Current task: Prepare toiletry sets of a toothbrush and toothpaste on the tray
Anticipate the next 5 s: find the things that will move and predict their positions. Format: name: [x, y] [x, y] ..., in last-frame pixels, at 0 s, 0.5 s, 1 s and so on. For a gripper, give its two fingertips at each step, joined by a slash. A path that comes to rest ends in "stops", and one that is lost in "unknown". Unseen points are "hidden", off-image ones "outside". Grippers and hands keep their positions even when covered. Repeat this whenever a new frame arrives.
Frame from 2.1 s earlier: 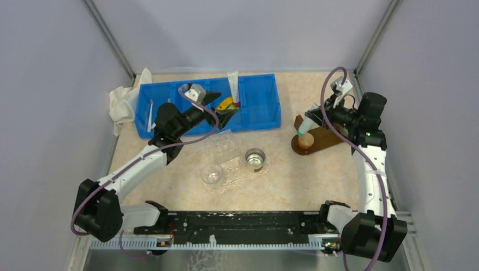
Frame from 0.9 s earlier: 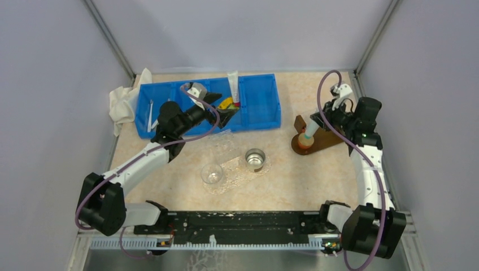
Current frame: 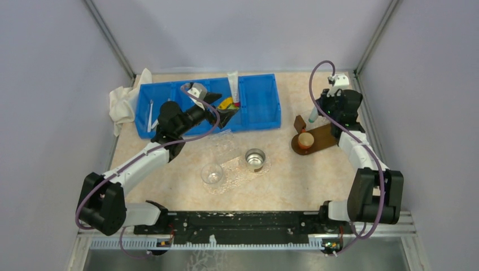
robot's left gripper: [222, 95]/[236, 108] [221, 94]/[236, 108] [221, 94]/[235, 108] [220, 94]/[234, 107] [218, 94]/[232, 105] [225, 77]/[237, 85] [228, 76]/[235, 78] [228, 87]/[236, 88] [228, 89]/[236, 90] [230, 91]/[236, 91] [232, 91]/[236, 91]
robot's right gripper: [317, 100]/[318, 100] [315, 100]/[316, 99] [306, 105]/[312, 104] [303, 102]/[316, 97] [296, 111]/[306, 102] [294, 119]/[303, 108] stops

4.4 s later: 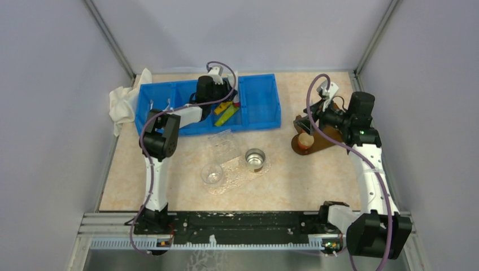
white toothpaste tube with red cap: [234, 88] [234, 88] [233, 89] [231, 89] [227, 87] [225, 83] [224, 82] [225, 80] [229, 81] [252, 94] [277, 110]
robot's left gripper: [230, 91]/[236, 91] [232, 91]/[236, 91] [233, 92]/[233, 92] [230, 92]/[230, 92] [226, 91]/[226, 91] [224, 86]/[224, 86] [223, 86]/[223, 86] [224, 84]/[224, 84] [228, 84]/[228, 84] [250, 98]/[250, 98] [276, 114]/[276, 114]
robot's right gripper: [294, 120]/[303, 110] [294, 121]/[303, 111] [294, 121]/[303, 111] [294, 121]/[303, 111] [294, 121]/[303, 110] [294, 121]/[303, 110] [294, 121]/[303, 111] [293, 122]/[302, 112] [292, 123]/[300, 112] [289, 127]/[294, 115] [286, 128]/[292, 114]

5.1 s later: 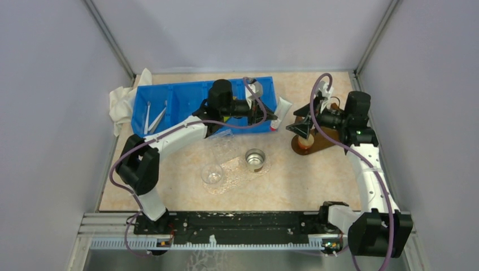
white toothpaste tube with red cap: [281, 113] [284, 120] [288, 125] [300, 124] [320, 115] [330, 109] [325, 107] stops
robot's left gripper: [277, 117]/[277, 117] [283, 126]/[283, 126] [283, 120]/[284, 132] [248, 91]/[256, 111] [231, 82]/[242, 97] [225, 81]/[237, 95] [224, 82]/[236, 96] stops
robot's right gripper: [286, 126]/[293, 113] [287, 120]/[293, 109] [288, 118]/[288, 118] [301, 116]/[301, 115] [327, 104]/[328, 104] [335, 95]/[335, 95] [330, 93]/[330, 93] [328, 96]/[329, 96] [325, 101]/[326, 101] [317, 103]/[334, 100] [306, 106]/[321, 97]

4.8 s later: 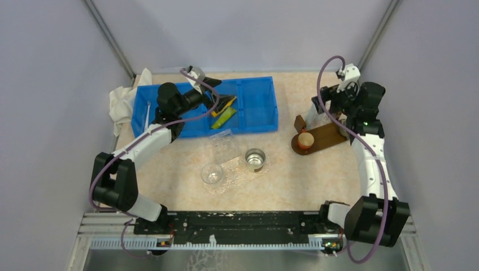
robot's left gripper: [221, 81]/[233, 95] [220, 82]/[232, 95] [221, 83]/[232, 95] [221, 85]/[232, 96] [220, 85]/[231, 95] [221, 84]/[229, 89] [223, 91]/[228, 94] [223, 96]/[230, 100] [220, 100]/[228, 105] [222, 104]/[226, 107] [223, 107]/[223, 107]
robot's right gripper: [313, 98]/[331, 92] [297, 119]/[309, 107] [295, 123]/[305, 110] stops

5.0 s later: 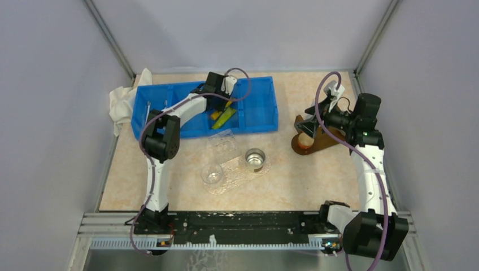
yellow toothpaste tube: [222, 109] [221, 96] [224, 92] [238, 102] [251, 115] [264, 128] [271, 136] [275, 141] [273, 142] [263, 128] [246, 118]
robot's left gripper: [223, 107]/[223, 107] [222, 95]/[222, 95] [225, 92]/[225, 92] [239, 98]/[239, 98] [251, 113]/[251, 113] [267, 128]/[267, 128] [273, 136]/[273, 136] [277, 141]/[277, 141] [251, 108]/[249, 121] [215, 84]/[222, 97] [195, 79]/[211, 89]
robot's right gripper: [295, 123]/[305, 111] [295, 123]/[304, 111] [294, 124]/[304, 111] [291, 129]/[298, 114] [289, 144]/[291, 124] [287, 148]/[289, 126] [286, 146]/[286, 128] [285, 139]/[285, 138] [284, 139]/[284, 139] [276, 127]/[276, 126] [247, 111]/[247, 110]

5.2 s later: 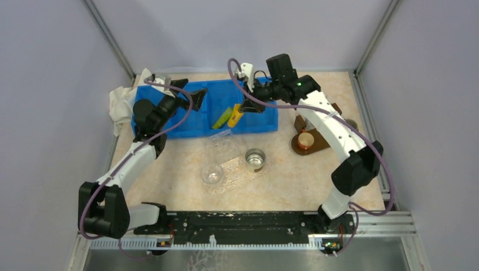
yellow toothpaste tube: [237, 115] [228, 117] [226, 123] [227, 127] [226, 131] [226, 134] stops
robot's left gripper: [188, 79]/[205, 87] [182, 77]/[201, 84] [179, 77]/[199, 83] [179, 77]/[199, 84] [179, 77]/[199, 84] [178, 78]/[198, 84] [180, 80]/[200, 86] [187, 82]/[203, 88] [187, 75]/[203, 79] [169, 80]/[178, 77] [167, 84]/[176, 81]
robot's right gripper: [239, 110]/[239, 109] [226, 109]/[226, 108] [227, 119]/[227, 118] [227, 120]/[227, 119] [227, 124]/[227, 124] [223, 128]/[226, 121] [233, 132]/[235, 120] [262, 134]/[265, 123] [266, 126]/[270, 113] stops

